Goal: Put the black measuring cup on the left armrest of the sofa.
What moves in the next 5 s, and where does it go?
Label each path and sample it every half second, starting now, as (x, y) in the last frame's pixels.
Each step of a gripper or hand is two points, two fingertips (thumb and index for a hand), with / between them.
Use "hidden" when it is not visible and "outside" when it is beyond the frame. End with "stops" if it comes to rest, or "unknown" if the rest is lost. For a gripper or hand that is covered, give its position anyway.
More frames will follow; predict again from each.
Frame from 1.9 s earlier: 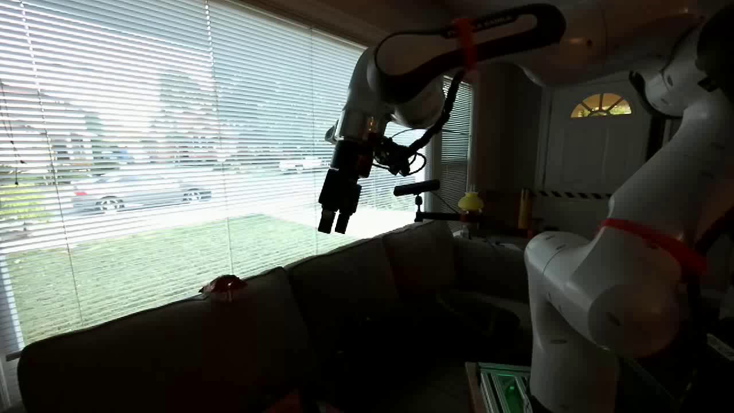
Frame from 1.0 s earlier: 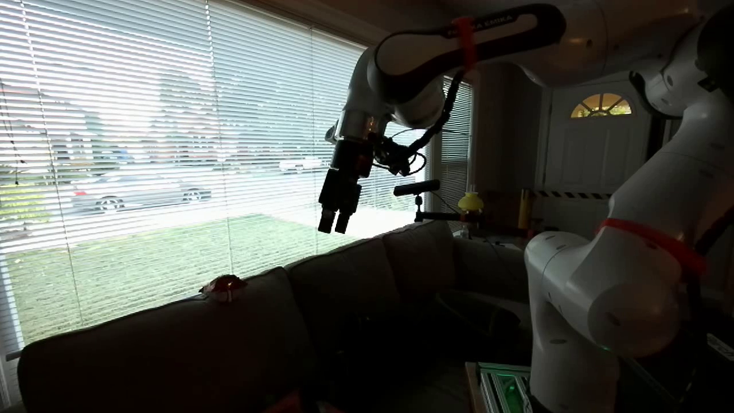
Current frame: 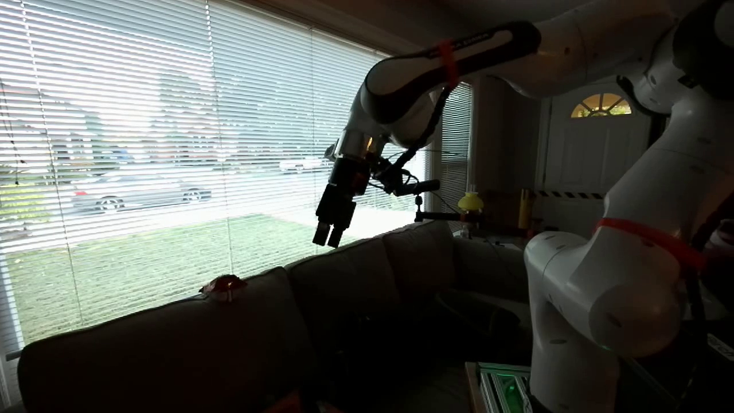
operator's hand: (727, 231)/(723, 241) (724, 253)/(726, 268) (721, 225)/(724, 239) (715, 211)/(715, 224) (706, 224)/(704, 237) (697, 237)/(693, 250) (704, 265)/(706, 280) (720, 284)/(719, 300) (686, 213)/(684, 228) (676, 235)/(672, 250) (674, 246)/(669, 260)
gripper: (332, 247)/(319, 246) (312, 290)/(312, 288) (286, 328)/(302, 334) (282, 338)/(299, 345) (290, 359)/(303, 377) (266, 405)/outside outside outside outside outside outside

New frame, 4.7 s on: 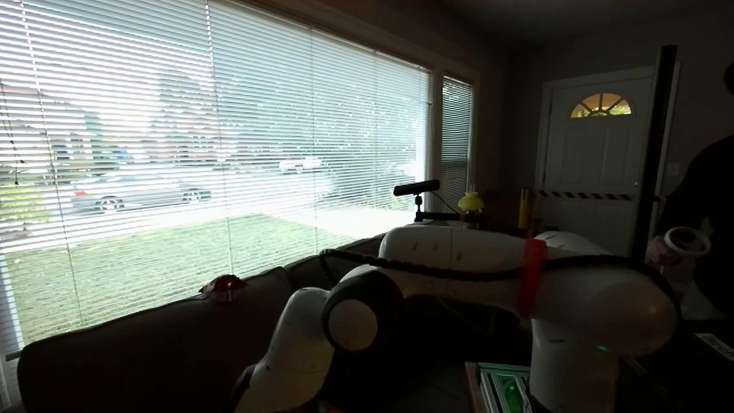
operator's hand: (672, 242)/(667, 257) (675, 248)/(670, 262) (676, 253)/(672, 266) (675, 253)/(670, 265) (672, 254)/(668, 266) (672, 254)/(667, 266) (672, 246)/(668, 258) (674, 229)/(670, 242) (676, 259)/(672, 269) (678, 275)/(675, 284) (682, 282)/(678, 291)

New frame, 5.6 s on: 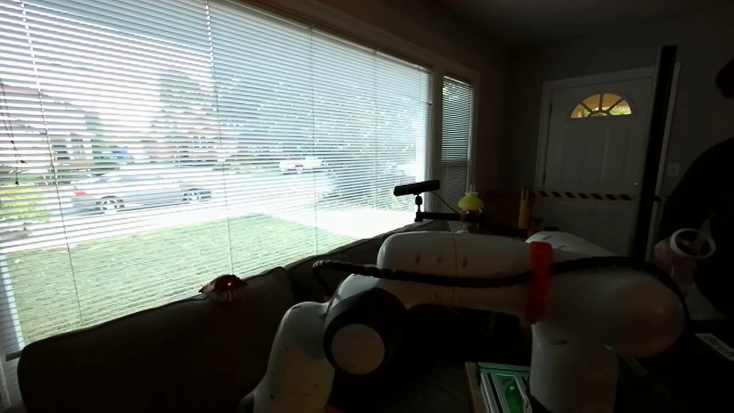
operator's hand: (681, 243)/(674, 257) (672, 180)/(664, 189) (660, 154)/(653, 162) (634, 162)/(628, 172) (624, 177)/(618, 187) (623, 180)/(617, 190) (624, 184)/(617, 193) (622, 197)/(615, 206) (624, 202)/(618, 212) (635, 166)/(630, 175) (672, 123)/(665, 131)
gripper: outside outside outside (236, 387)/(236, 387) (287, 370)/(287, 370) (308, 380)/(311, 394) (301, 375)/(304, 405) (317, 376)/(315, 407) (324, 405)/outside outside (255, 392)/(255, 396)

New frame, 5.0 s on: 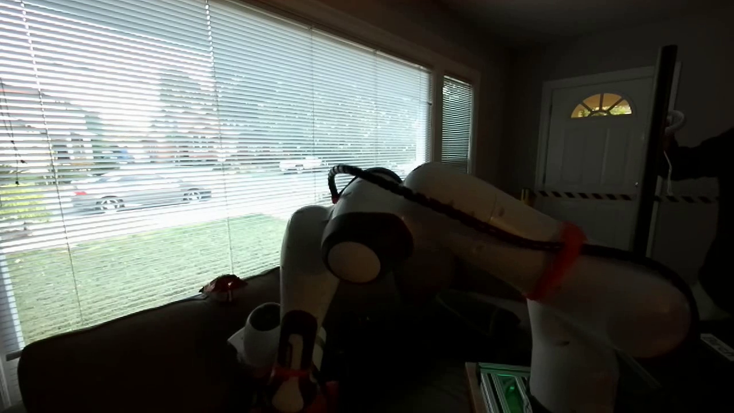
operator's hand: (672, 123)/(665, 131) (665, 139)/(658, 147) (662, 155)/(654, 164) (660, 171)/(652, 180) (669, 177)/(662, 186) (677, 177)/(666, 187) (687, 169)/(674, 180) (708, 135)/(694, 148) (716, 95)/(700, 109) (672, 118)/(659, 131) (624, 167)/(615, 176)
gripper: (255, 392)/(255, 396) outside outside outside outside outside outside outside outside outside outside

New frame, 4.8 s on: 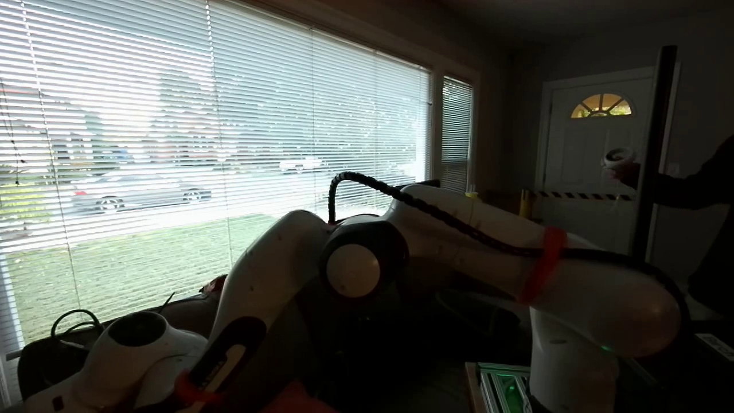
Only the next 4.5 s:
operator's hand: (623, 164)/(614, 173) (625, 171)/(617, 180) (627, 178)/(620, 188) (631, 184)/(625, 193) stops

